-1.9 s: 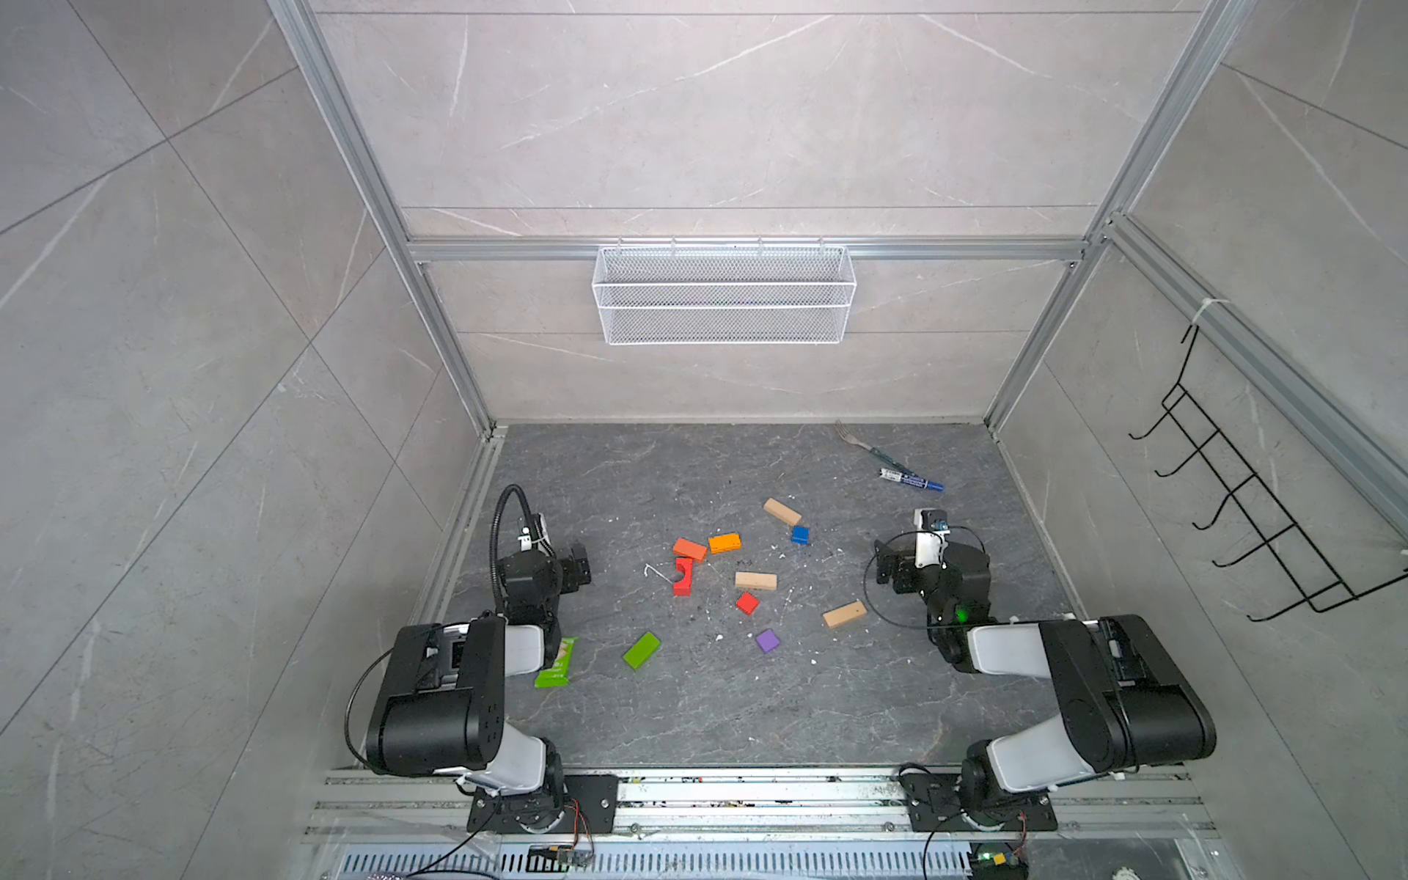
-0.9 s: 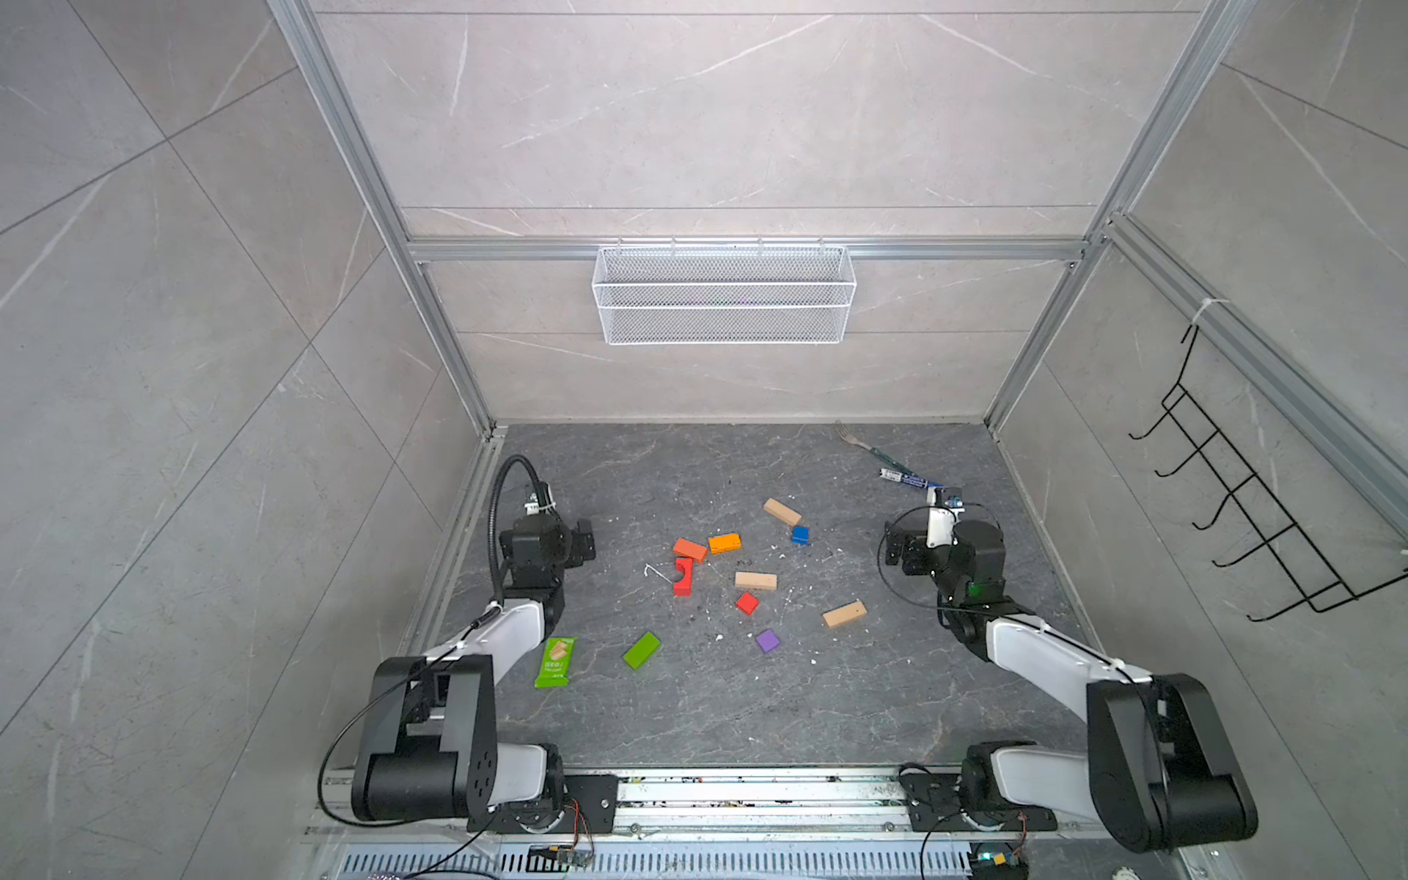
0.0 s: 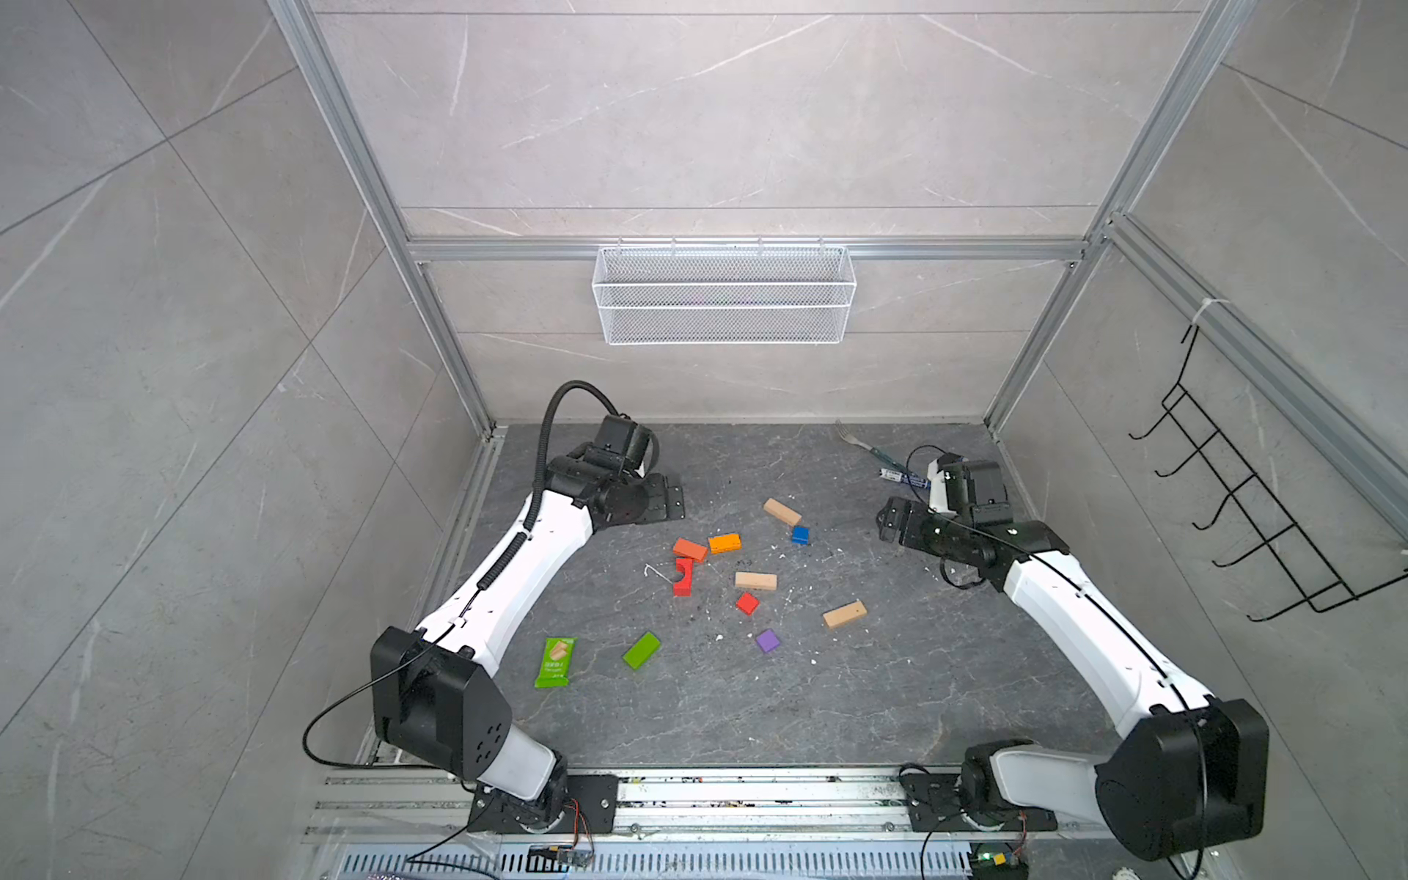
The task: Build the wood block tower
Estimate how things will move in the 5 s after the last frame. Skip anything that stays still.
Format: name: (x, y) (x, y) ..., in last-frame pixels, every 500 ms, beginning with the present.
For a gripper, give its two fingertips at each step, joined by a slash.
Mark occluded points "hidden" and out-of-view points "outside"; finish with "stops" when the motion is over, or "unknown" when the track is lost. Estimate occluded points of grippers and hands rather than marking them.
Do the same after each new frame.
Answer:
plain wooden block: (755, 581) (755, 581) (755, 581) (755, 581) (755, 581) (755, 581) (738, 580) (723, 579) stops
robot's left gripper: (624, 510)/(681, 502) (681, 540)/(732, 535) (727, 556)/(775, 556) (733, 577)/(784, 581) (732, 574)/(780, 579) (735, 580)/(779, 585) (722, 583)/(761, 586) (702, 580)/(742, 580) (701, 579)/(742, 580) (698, 580)/(744, 581) (702, 563)/(754, 568)
robot's right gripper: (878, 518)/(932, 533) (880, 529)/(933, 547) (875, 535)/(927, 553) (859, 543)/(906, 560) stops

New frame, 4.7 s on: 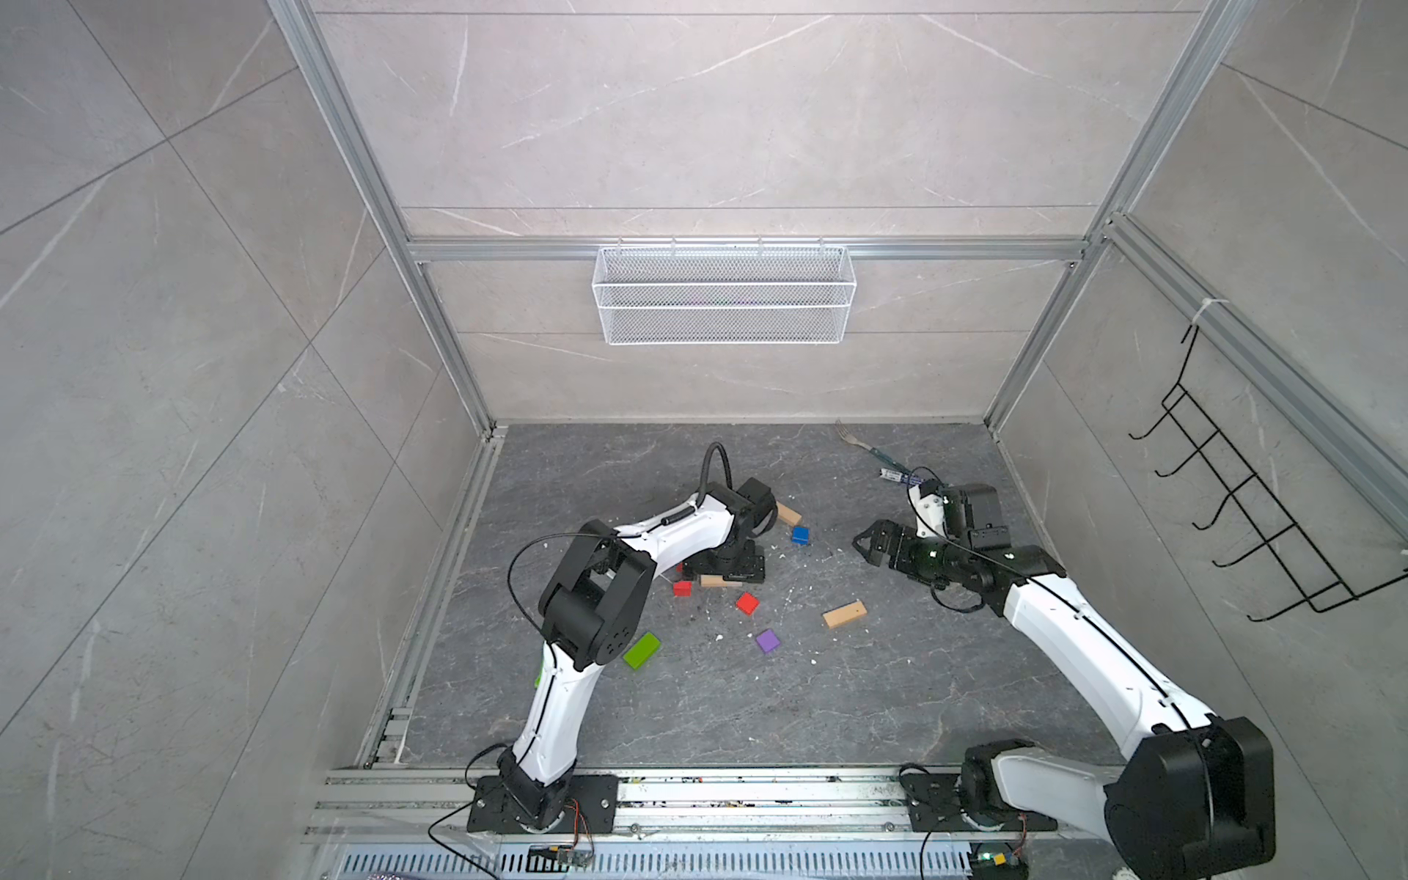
robot's left gripper: (697, 577)/(748, 579) (710, 549)/(761, 558) (740, 507)/(786, 530) (758, 479)/(801, 503) (747, 482)/(788, 507) (743, 488)/(783, 510) (760, 503)/(798, 525) (768, 497)/(805, 516) (771, 504)/(803, 522) (768, 503)/(800, 519) (757, 495)/(793, 503)
robot's right gripper: (854, 542)/(898, 560) (855, 538)/(899, 556) (859, 542)/(904, 557) (857, 544)/(902, 563) (849, 546)/(890, 567) (857, 539)/(897, 562) (857, 551)/(898, 573) (855, 550)/(896, 572) (854, 553)/(895, 574) (857, 560)/(901, 581) (860, 571)/(906, 593)

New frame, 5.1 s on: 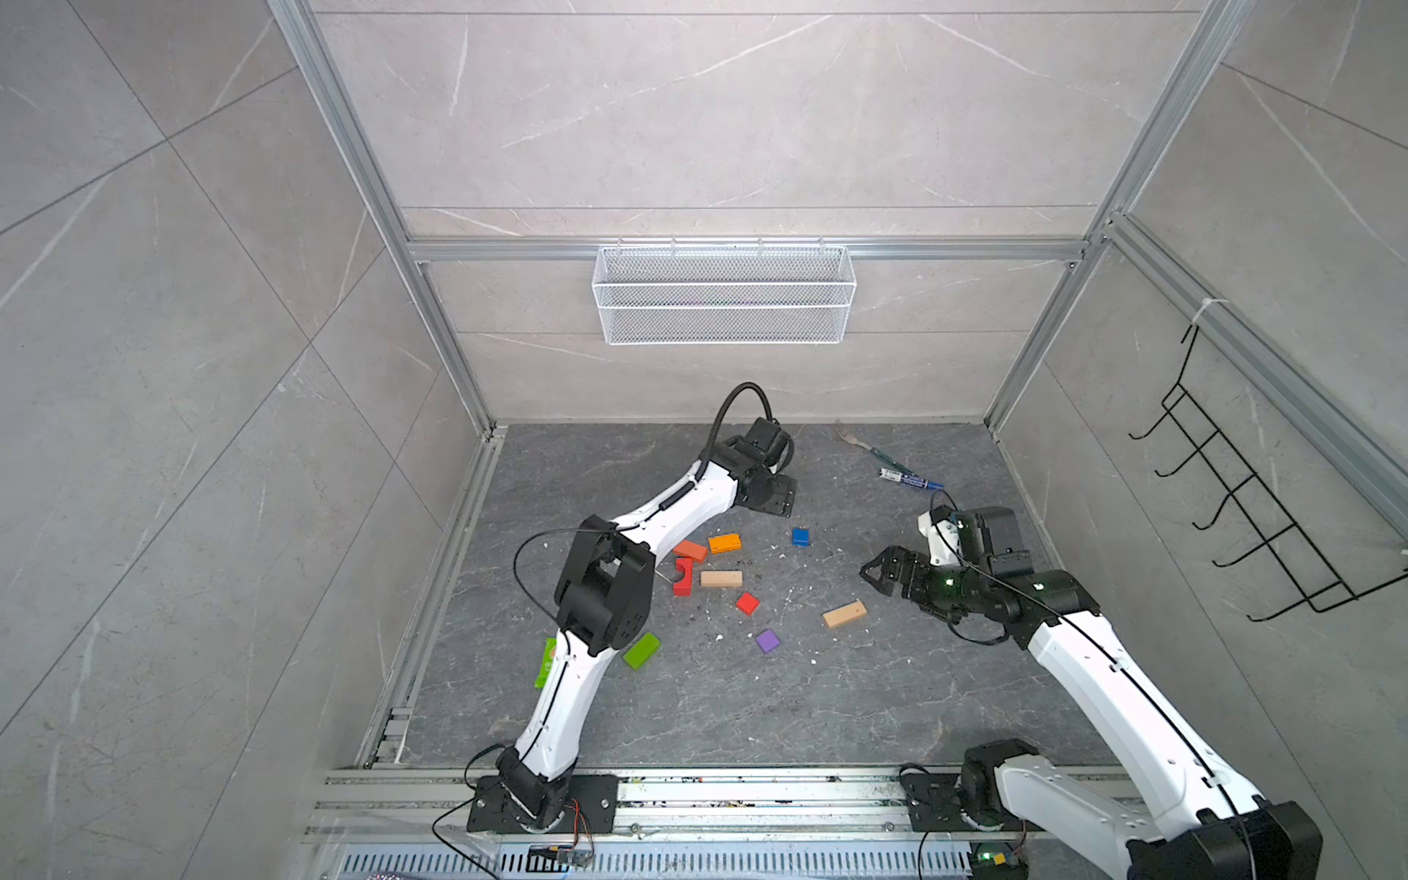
robot's left gripper: (752, 495)/(790, 502) (729, 529)/(772, 532) (711, 572)/(755, 573) (687, 602)/(731, 606) (687, 614)/(729, 617) (696, 606)/(737, 608) (702, 603)/(742, 602) stops

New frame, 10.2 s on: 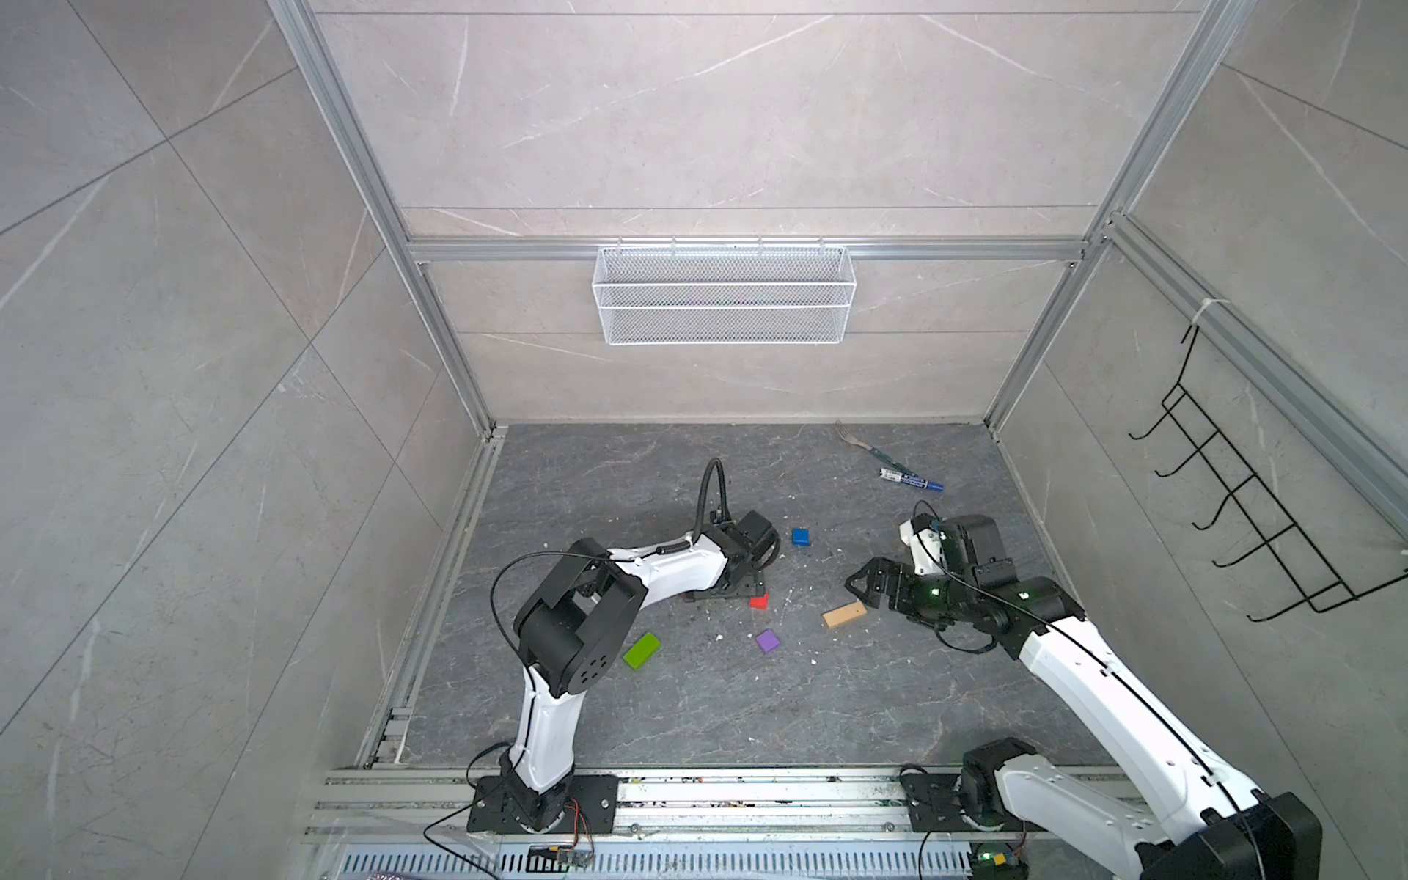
robot's left gripper: (697, 587)/(747, 583) (695, 589)/(747, 588) (697, 585)/(749, 586) (712, 573)/(765, 574) (766, 591)/(820, 593) (835, 623)/(883, 622) (847, 642)/(894, 637) (840, 632)/(886, 626) (823, 602)/(868, 597) (809, 598)/(857, 619) (817, 590)/(861, 622)
robot's right gripper: (847, 584)/(892, 601) (846, 584)/(891, 602) (846, 584)/(891, 602) (850, 582)/(896, 600) (872, 592)/(922, 614) (914, 586)/(964, 616) (912, 588)/(963, 618) (911, 589)/(961, 617) (903, 591)/(954, 617) (881, 588)/(930, 611) (875, 584)/(921, 606)

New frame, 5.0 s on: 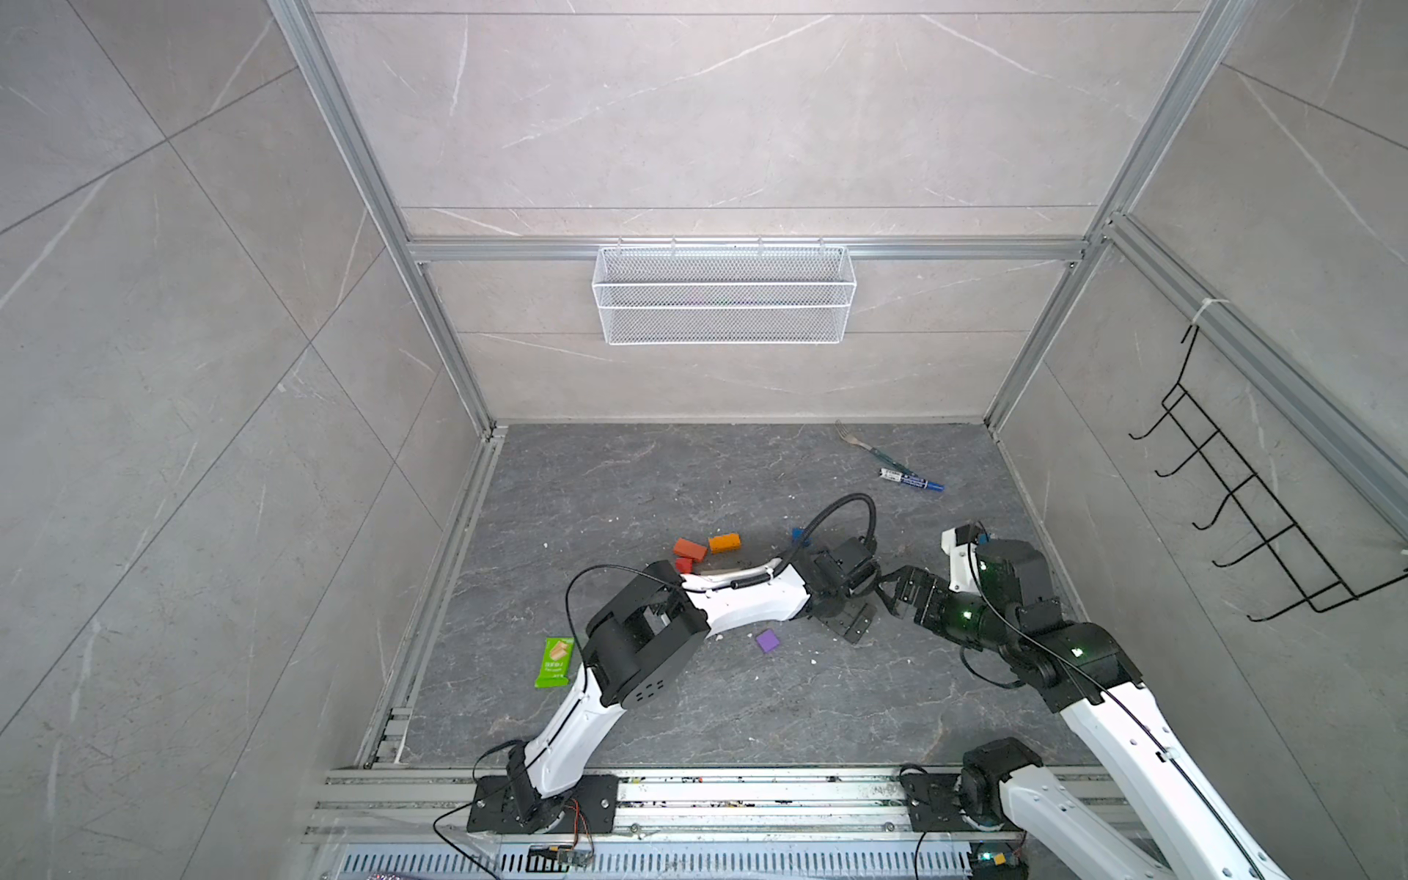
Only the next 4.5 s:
robot's left gripper: (817, 590)/(861, 622) (824, 590)/(867, 621) (825, 592)/(863, 619) (811, 596)/(850, 616) (781, 586)/(826, 596) (726, 620)/(770, 625) (701, 618)/(744, 617) (708, 613)/(749, 611) stops

